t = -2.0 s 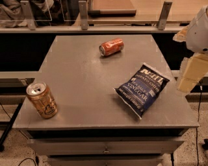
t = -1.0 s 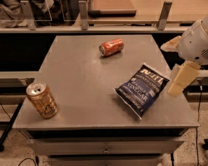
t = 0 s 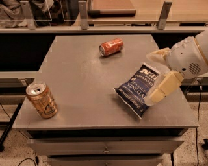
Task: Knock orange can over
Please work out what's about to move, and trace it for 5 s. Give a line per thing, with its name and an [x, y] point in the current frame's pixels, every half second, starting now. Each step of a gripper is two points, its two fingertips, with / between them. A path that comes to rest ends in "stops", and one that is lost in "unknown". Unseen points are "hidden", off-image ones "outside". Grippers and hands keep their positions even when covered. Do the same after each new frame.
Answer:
robot gripper: [148, 56]/[149, 103] [135, 58]/[134, 105] [126, 58]/[124, 106] [119, 59]/[117, 107] [111, 60]/[110, 108] [98, 63]/[98, 112] [85, 67]/[85, 115] [78, 67]/[79, 116] [68, 68]/[70, 117] [61, 70]/[64, 118] [58, 70]/[61, 119]

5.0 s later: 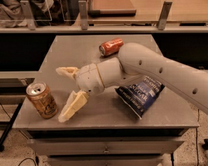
orange LaCroix can: [42, 100] [42, 100] [42, 100] [41, 99] [40, 98] [40, 98] [40, 98] [40, 98] [38, 97] [26, 85] [27, 77]
robot gripper: [58, 70]/[61, 119] [52, 73]/[56, 122] [44, 76]/[50, 124] [37, 86]/[38, 116] [34, 89]/[32, 111] [35, 91]/[33, 110] [35, 91]/[33, 110] [35, 90]/[33, 109] [33, 89]/[32, 109] [20, 79]/[20, 99] [23, 72]/[23, 92]

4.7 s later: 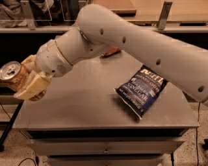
orange LaCroix can: [22, 81] [29, 75] [37, 69] [41, 65] [44, 70] [49, 75] [55, 76] [59, 77] [61, 81] [58, 84] [55, 86]
robot gripper: [16, 75]/[16, 96] [26, 71]/[26, 90] [36, 66]/[36, 84] [42, 64]/[43, 80] [45, 68]/[46, 85] [51, 73]/[52, 89] [57, 74]/[58, 89] [61, 74]/[63, 89] [64, 79]/[66, 94] [62, 82]/[63, 96] [59, 84]/[61, 99]

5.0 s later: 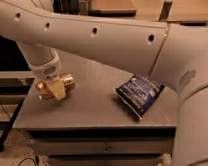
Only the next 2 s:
orange LaCroix can: [55, 86] [54, 88] [53, 90] [51, 91] [50, 93]
robot gripper: [59, 84]/[61, 99] [57, 86]/[60, 100] [57, 86]/[60, 103] [56, 84]/[61, 105] [56, 82]/[62, 108]

